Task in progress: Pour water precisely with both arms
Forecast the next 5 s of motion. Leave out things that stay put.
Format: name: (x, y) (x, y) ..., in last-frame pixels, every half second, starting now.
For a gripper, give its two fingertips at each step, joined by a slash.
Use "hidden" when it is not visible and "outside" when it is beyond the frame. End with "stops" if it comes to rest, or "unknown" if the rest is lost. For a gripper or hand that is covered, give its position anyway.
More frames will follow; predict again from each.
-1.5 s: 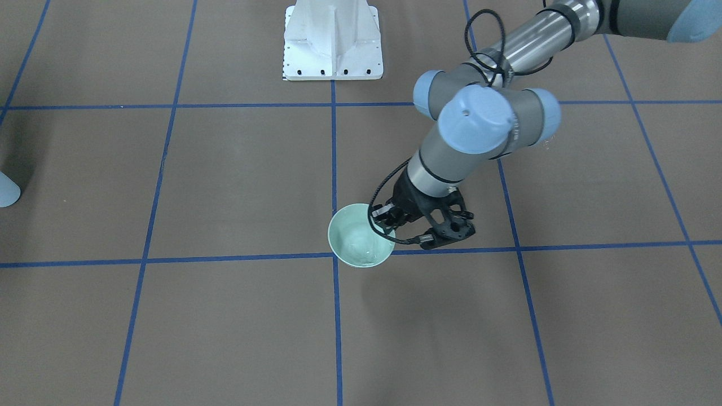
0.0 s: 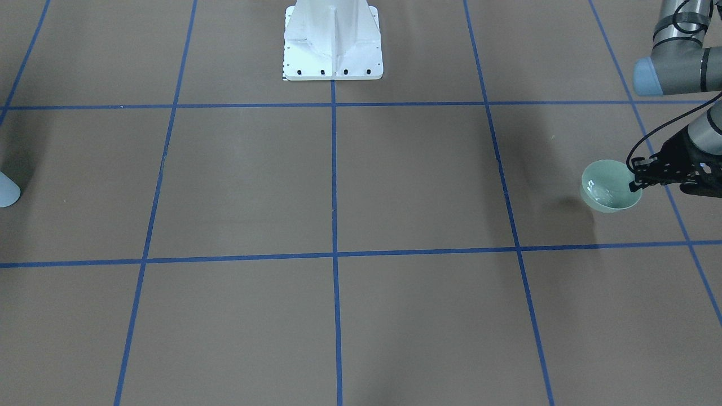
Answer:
pale green bowl: (610, 186) (635, 188) (645, 189) stops
robot's left gripper: (633, 189)/(632, 189) (663, 191)/(662, 191) (671, 194)/(664, 192) (706, 199)/(669, 193) outside/(680, 186) outside outside outside outside stops

